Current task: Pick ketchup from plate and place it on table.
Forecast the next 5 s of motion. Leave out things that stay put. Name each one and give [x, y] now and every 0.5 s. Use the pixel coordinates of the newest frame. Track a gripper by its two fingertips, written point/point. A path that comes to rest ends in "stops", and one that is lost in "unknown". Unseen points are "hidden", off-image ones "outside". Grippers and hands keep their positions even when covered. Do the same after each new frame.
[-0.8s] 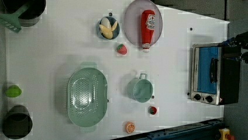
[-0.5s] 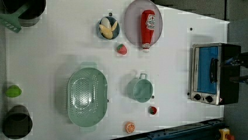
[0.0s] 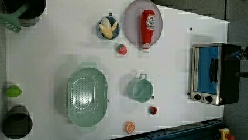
red plush ketchup bottle: [148, 29] [148, 29] [148, 29] [148, 29] [148, 29] [148, 28] [148, 26] [155, 28] [180, 32] [202, 41] [182, 66]
black robot gripper: [225, 58]/[236, 74] [192, 53]/[204, 63] [164, 46]/[177, 52] [152, 37]/[164, 43] [141, 36]/[155, 40] [139, 33]/[152, 35] [140, 29]/[152, 31] [147, 30]/[159, 31] [171, 33]/[184, 35] [191, 42]/[206, 43] [176, 65]/[189, 68]

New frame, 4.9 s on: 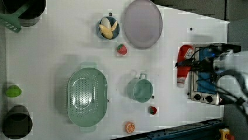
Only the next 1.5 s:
red plush ketchup bottle: [184, 65] [177, 69] [169, 73] [162, 77]
black robot gripper: [176, 65]/[189, 68] [177, 63]/[189, 68] [178, 62]/[189, 69] [179, 60]/[190, 70]

